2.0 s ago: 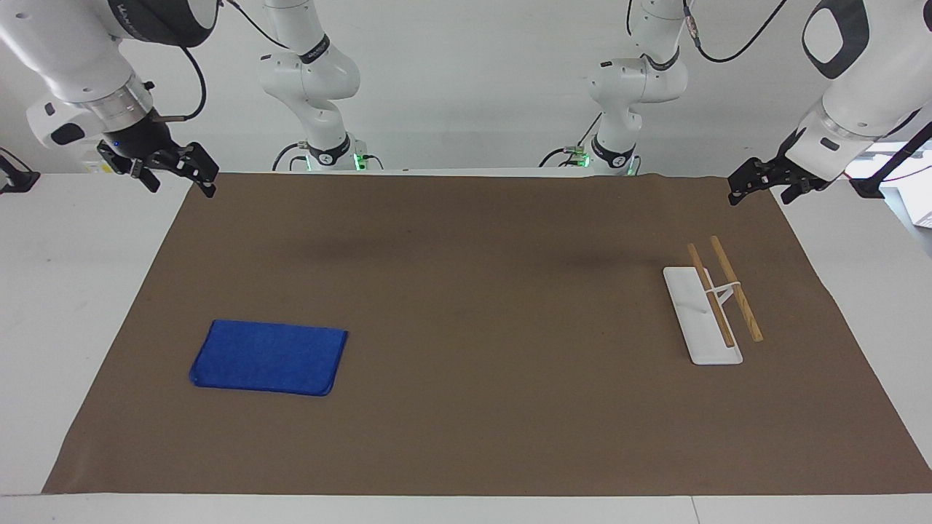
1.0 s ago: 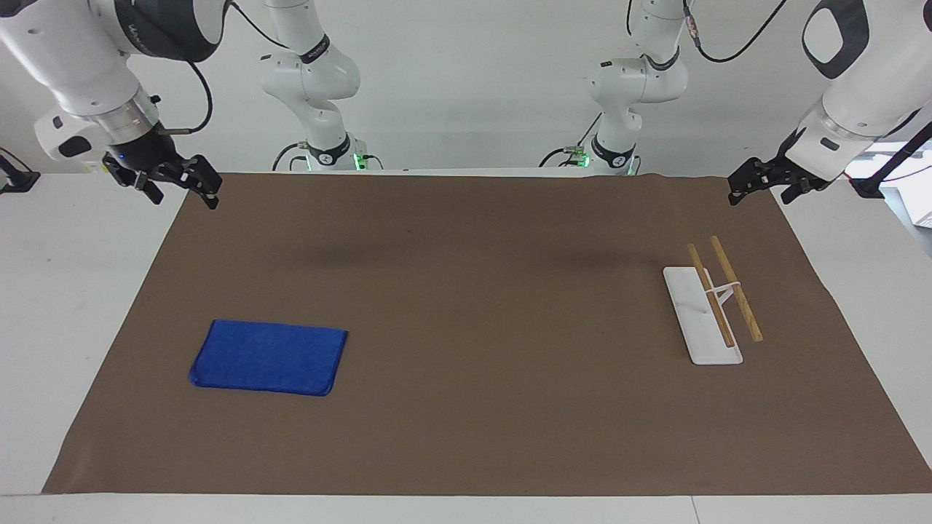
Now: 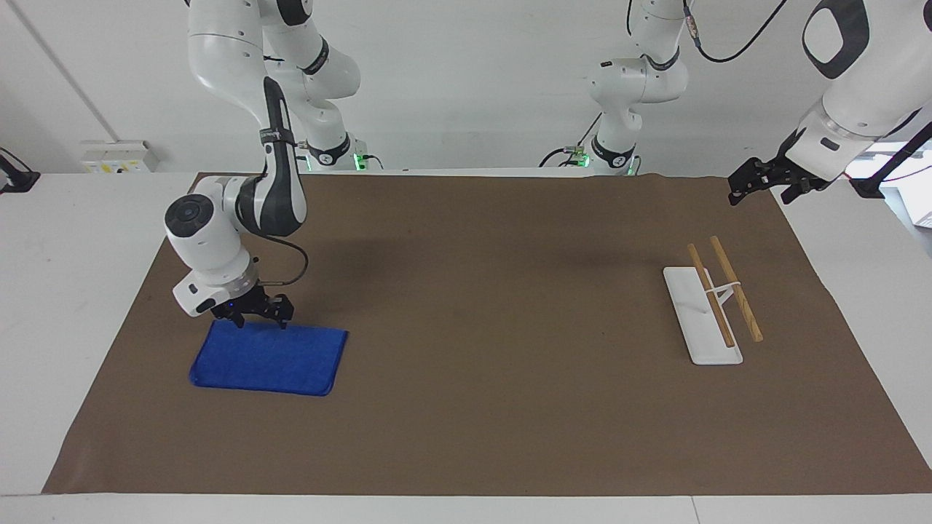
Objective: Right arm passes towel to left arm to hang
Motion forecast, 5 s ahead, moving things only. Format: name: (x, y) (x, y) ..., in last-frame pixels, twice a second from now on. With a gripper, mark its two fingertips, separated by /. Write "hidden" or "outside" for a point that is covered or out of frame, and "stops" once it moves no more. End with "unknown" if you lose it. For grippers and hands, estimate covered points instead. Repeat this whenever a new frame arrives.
blue towel: (269, 357) (269, 357) (270, 357) (272, 357) (301, 346) (398, 304) (512, 276) (572, 258) (580, 253) stops
robot's left gripper: (738, 199)/(786, 198) (738, 199)/(786, 198) (738, 199)/(786, 198) (738, 199)/(786, 198) (738, 199)/(786, 198) (738, 199)/(786, 198) (729, 211)/(770, 199) (679, 254)/(697, 227) (683, 280)/(688, 250) (658, 303)/(663, 278) (653, 308)/(657, 289)
robot's right gripper: (243, 325)/(282, 326) (251, 333)/(290, 332) (259, 336)/(287, 335) (273, 336)/(277, 336) (287, 313)/(290, 312) (409, 271)/(411, 272) (528, 243)/(530, 244) (579, 227)/(581, 228) stops

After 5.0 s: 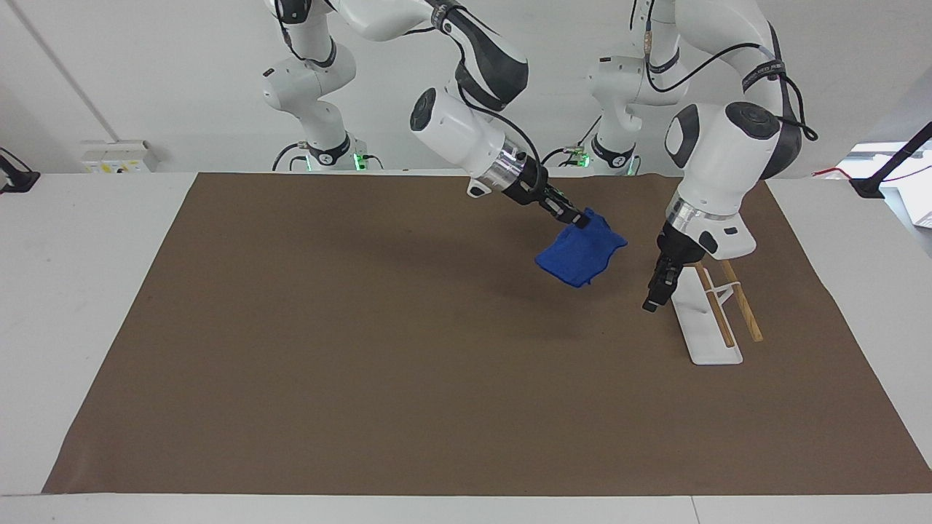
blue towel: (581, 250) (581, 250) (580, 250) (578, 251) (576, 252) (579, 255) (590, 261) (620, 267) (672, 258) (741, 285) (733, 295)
robot's left gripper: (653, 308)/(656, 289) (642, 298)/(647, 279) (640, 283)/(646, 264) (617, 258)/(626, 239) (615, 252)/(620, 238) (617, 248)/(618, 248) (628, 247)/(628, 246) (646, 232)/(646, 232) (725, 228)/(725, 228) (826, 248)/(826, 248) (808, 265)/(808, 265)
robot's right gripper: (585, 224)/(586, 225) (585, 224)/(586, 225) (584, 225)/(585, 226) (583, 225)/(584, 226) (583, 225)/(584, 226) (583, 225)/(584, 227) (579, 227)/(582, 230) (514, 263)/(534, 277) (391, 300)/(426, 308) (282, 271)/(330, 275) (222, 198)/(273, 204)

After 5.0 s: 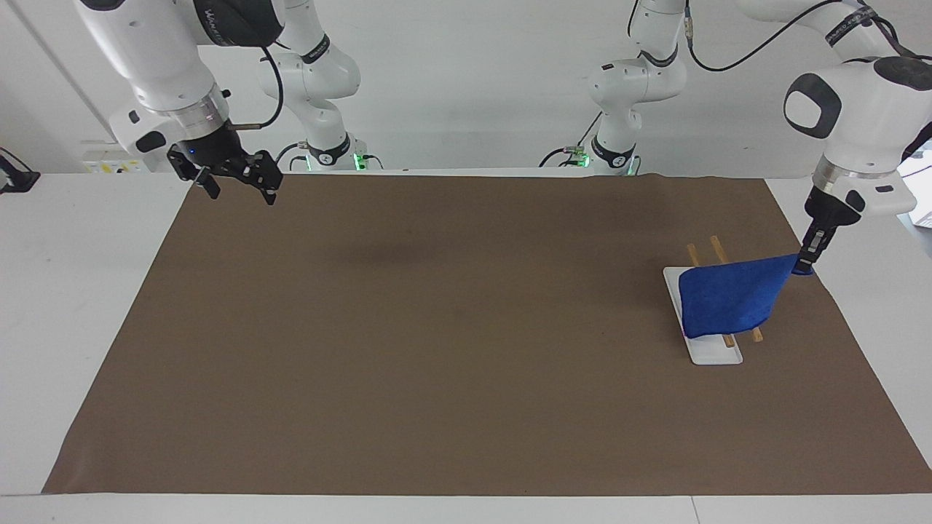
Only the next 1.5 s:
robot's left gripper: (807, 267)/(807, 266) (811, 267)/(812, 266) (808, 267)/(814, 250) (765, 228)/(798, 207)
robot's right gripper: (219, 196)/(271, 202) (164, 190)/(215, 196) (161, 180)/(213, 184) (165, 187)/(216, 191)

